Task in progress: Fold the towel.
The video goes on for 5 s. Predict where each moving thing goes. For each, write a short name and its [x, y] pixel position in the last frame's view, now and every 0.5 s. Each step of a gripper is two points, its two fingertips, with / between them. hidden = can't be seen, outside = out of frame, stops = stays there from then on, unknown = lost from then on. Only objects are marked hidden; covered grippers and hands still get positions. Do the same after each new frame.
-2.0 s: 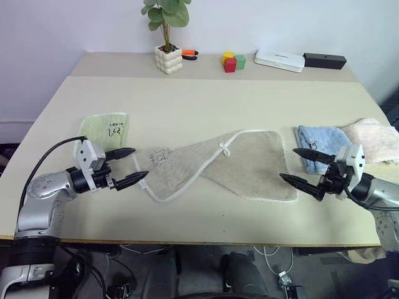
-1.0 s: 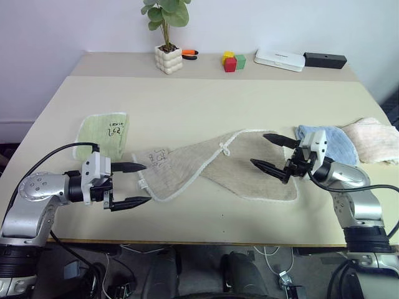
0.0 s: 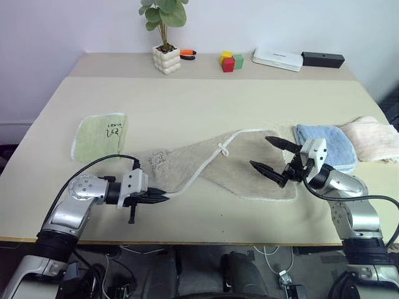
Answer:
beige towel: [219, 165] [216, 165] [213, 167] [211, 161] [208, 146] [205, 132] [201, 85] [203, 141] [206, 162] [208, 165] [209, 166]
left gripper: [167, 192]/[170, 199] [150, 189]/[154, 194] [144, 201]/[148, 205] [142, 185]/[145, 189] [136, 138]/[139, 140] [131, 90]/[133, 92] [113, 46]/[116, 48] [135, 149]/[138, 152] [131, 177]/[134, 181] [134, 185]/[137, 189] [135, 183]/[138, 187]
right gripper: [265, 138]/[249, 161] [273, 122]/[253, 136] [263, 130]/[251, 137] [253, 129]/[250, 130] [260, 110]/[257, 112] [266, 91]/[264, 93] [289, 59]/[287, 60] [275, 143]/[272, 146] [285, 173]/[281, 177] [284, 186]/[282, 196] [285, 187]/[283, 202]

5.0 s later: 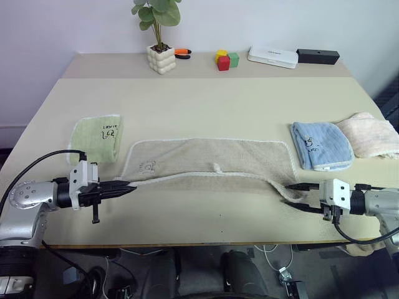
beige towel: [209, 166] [211, 170] [207, 192] [204, 184] [203, 179] [203, 177] stops
left gripper: [135, 183]/[138, 187] [132, 190]/[135, 194] [112, 217]/[115, 222] [119, 180]/[122, 184] [127, 163]/[129, 166] [129, 157]/[133, 162] [131, 153]/[138, 163] [130, 139]/[142, 157] [143, 128]/[147, 129] [175, 147]/[177, 148] [151, 144]/[154, 145]
right gripper: [285, 187]/[283, 202] [291, 202]/[293, 206] [303, 221]/[302, 227] [292, 188]/[290, 193] [284, 166]/[281, 169] [283, 164]/[279, 171] [282, 160]/[278, 173] [291, 140]/[278, 161] [270, 123]/[267, 126] [241, 144]/[238, 146] [272, 148]/[269, 149]

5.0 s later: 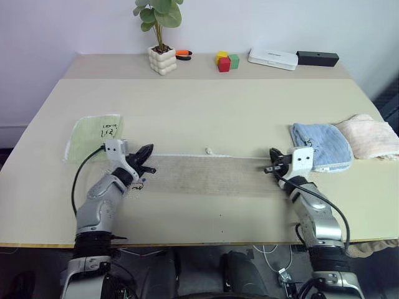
beige towel: [203, 175] [203, 175] [204, 175] [210, 176] [210, 176] [204, 176] [202, 176] [201, 175] [203, 172] [201, 170] [193, 171]
left gripper: [151, 144]/[154, 145] [150, 142]/[159, 154] [151, 145]/[160, 167] [153, 149]/[156, 173] stops
right gripper: [272, 148]/[269, 149] [289, 163]/[279, 164] [305, 180]/[294, 180] [292, 192]/[295, 201] [300, 196]/[303, 205] [279, 192]/[281, 199] [279, 186]/[280, 193] [277, 182]/[278, 186] [282, 171]/[283, 175] [280, 164]/[280, 167] [260, 165]/[259, 168]

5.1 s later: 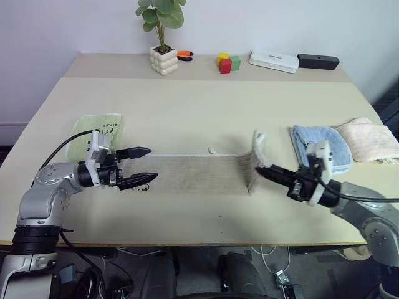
beige towel: [191, 171] [181, 171] stops
left gripper: [152, 151]/[159, 174] [150, 156]/[156, 181] [145, 159]/[153, 185] [145, 159]/[153, 186] [151, 161]/[159, 185] [158, 165]/[167, 186] [156, 173]/[165, 186] [150, 184]/[154, 186] [142, 190]/[142, 193] [133, 184]/[132, 195] [122, 172]/[126, 189]
right gripper: [256, 166]/[255, 168] [218, 174]/[216, 176] [201, 181]/[199, 184] [200, 179]/[194, 191] [205, 169]/[199, 180] [211, 159]/[207, 164] [207, 157]/[205, 160] [196, 166]/[194, 169] [203, 163]/[200, 179] [224, 152]/[218, 184] [230, 153]/[223, 184]

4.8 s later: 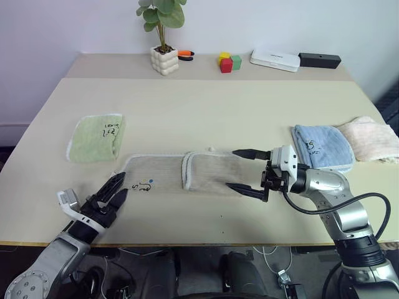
beige towel: [181, 173] [180, 174] [179, 175] [178, 176] [181, 175] [184, 174] [194, 173] [206, 172] [214, 172] [218, 172] [218, 172]
left gripper: [125, 172]/[128, 189] [118, 173]/[123, 189] [117, 177]/[120, 188] [117, 176]/[120, 189] [125, 171]/[127, 190] [131, 176]/[131, 187] [152, 165]/[153, 169] [186, 161]/[188, 163] [224, 175]/[226, 176] [237, 175]/[240, 176] [223, 157]/[226, 158]
right gripper: [232, 152]/[225, 184] [228, 154]/[221, 184] [227, 153]/[219, 183] [225, 153]/[217, 183] [223, 155]/[215, 185] [222, 155]/[213, 185] [240, 151]/[231, 179] [259, 154]/[250, 182] [272, 157]/[261, 184] [271, 153]/[260, 176] [256, 142]/[248, 157]

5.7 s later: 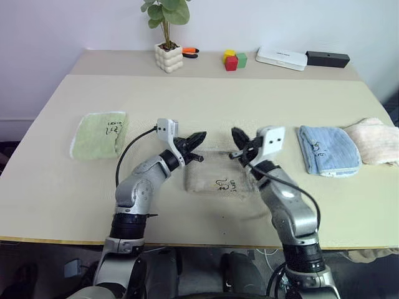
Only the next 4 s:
beige towel: [218, 173] [218, 173] [218, 173] [218, 174] [218, 174] [216, 174] [225, 162] [253, 134] [293, 109]
left gripper: [204, 131]/[207, 133] [200, 132]/[207, 135] [193, 134]/[206, 139] [185, 136]/[204, 143] [172, 146]/[182, 164] [163, 161]/[167, 186] [166, 158]/[171, 184] [169, 153]/[176, 177] [172, 148]/[180, 171]
right gripper: [234, 127]/[231, 129] [241, 132]/[231, 135] [255, 133]/[237, 136] [270, 133]/[244, 138] [251, 155]/[244, 159] [235, 173]/[241, 178] [239, 160]/[244, 166] [269, 129]/[272, 135] [309, 102]/[310, 108]

